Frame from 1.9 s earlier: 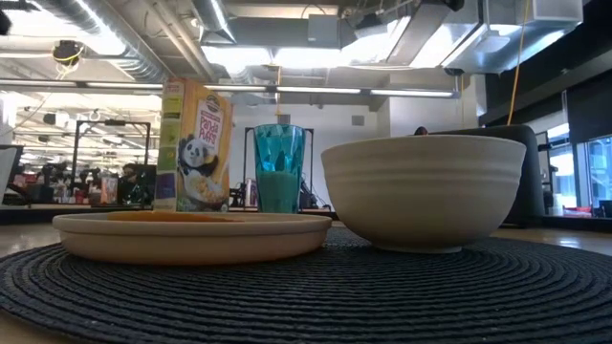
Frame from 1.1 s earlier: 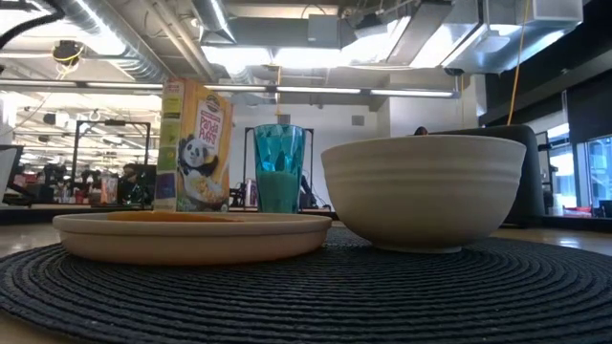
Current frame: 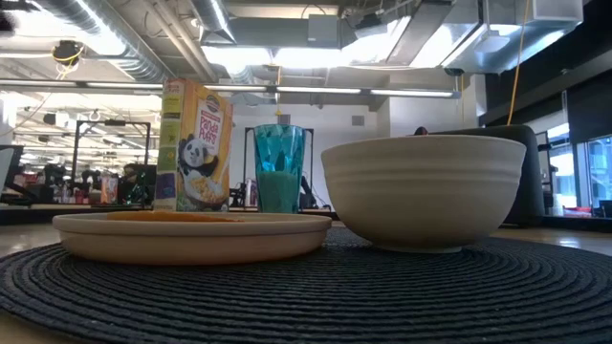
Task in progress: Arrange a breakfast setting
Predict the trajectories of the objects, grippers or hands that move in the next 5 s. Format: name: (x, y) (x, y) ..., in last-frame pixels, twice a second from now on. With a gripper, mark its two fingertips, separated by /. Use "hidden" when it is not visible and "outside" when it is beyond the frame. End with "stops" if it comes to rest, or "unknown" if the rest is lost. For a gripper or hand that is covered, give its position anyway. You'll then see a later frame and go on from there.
red apple: (0, 23) hidden hidden hidden (268, 0) (247, 72) (254, 158) (275, 183) stops
robot's left gripper: outside outside outside outside outside (216, 11)/outside (215, 13)/outside (226, 17)/outside (246, 16)/outside (270, 31)/outside (270, 47)/(288, 12)
robot's right gripper: outside outside outside outside outside (258, 14)/(258, 14) (246, 98)/(246, 98) (266, 130)/(267, 134) (286, 11)/(292, 40) (398, 56)/(414, 70) (434, 100)/(454, 106)

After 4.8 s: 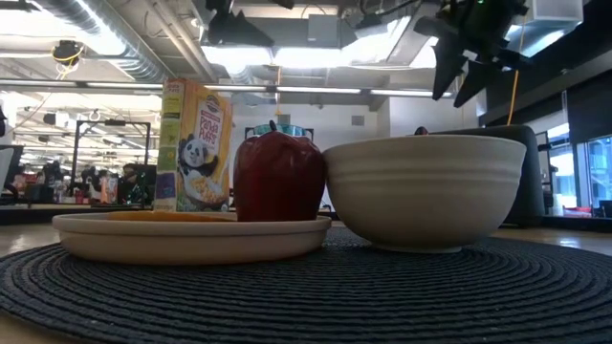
iridescent metal spoon: (422, 174) (422, 174) (422, 174) (422, 174) hidden hidden hidden (384, 50) hidden hidden hidden
robot's left gripper: (273, 43)/(292, 9) (259, 60)/(276, 30) (257, 62)/(274, 33) (255, 66)/(273, 40) (255, 67)/(273, 44) (255, 66)/(274, 41) (259, 60)/(276, 32) (302, 3)/outside outside outside outside
robot's right gripper: (434, 100)/(454, 105) (432, 99)/(453, 108) (418, 127)/(438, 131) (419, 136)/(435, 139) (414, 136)/(423, 138) (415, 147)/(417, 148) (405, 120)/(406, 120) outside outside outside outside

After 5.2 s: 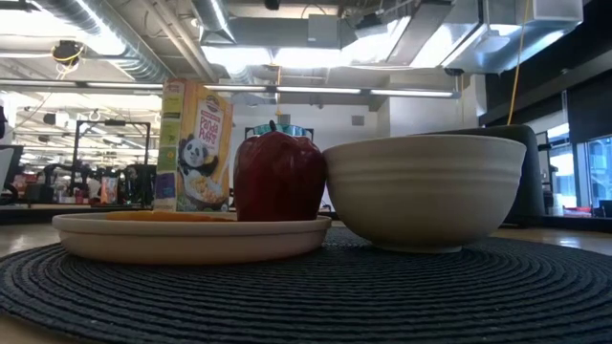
iridescent metal spoon: hidden hidden hidden (488, 83) (501, 127) (524, 200) (532, 225) (537, 236) (541, 248) stops
robot's left gripper: outside outside outside (308, 14)/outside (307, 13)/outside (304, 27)/(308, 6) (305, 31)/(309, 10) (302, 36)/(306, 15) (285, 82)/(286, 72) (282, 130)/(283, 128) (270, 144)/(270, 144)
robot's right gripper: outside outside outside (426, 27)/(426, 27) (489, 142)/(489, 142) (496, 202)/(496, 202) (484, 215)/(487, 219) (459, 183)/(472, 200) (461, 118)/(471, 130) (455, 95)/(464, 104) (445, 100)/(453, 110)

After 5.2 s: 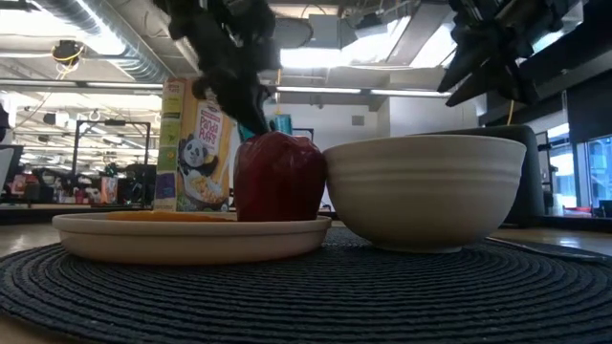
translucent teal cup: (271, 162) (282, 109) (271, 153) (270, 159) stops
robot's left gripper: (268, 138)/(267, 138) (259, 81)/(258, 81) (249, 121)/(248, 121) (260, 123)/(243, 121) (292, 35)/(276, 29) outside outside (180, 11)/(180, 11) (164, 29)/(164, 29) (155, 53)/(155, 53) (152, 68)/(152, 68)
robot's right gripper: (439, 94)/(446, 104) (415, 63)/(421, 76) (411, 39)/(417, 54) (403, 71)/(411, 84) (403, 97)/(411, 107) outside outside outside (503, 36)/(503, 36) (496, 54)/(496, 54) (490, 81)/(490, 81)

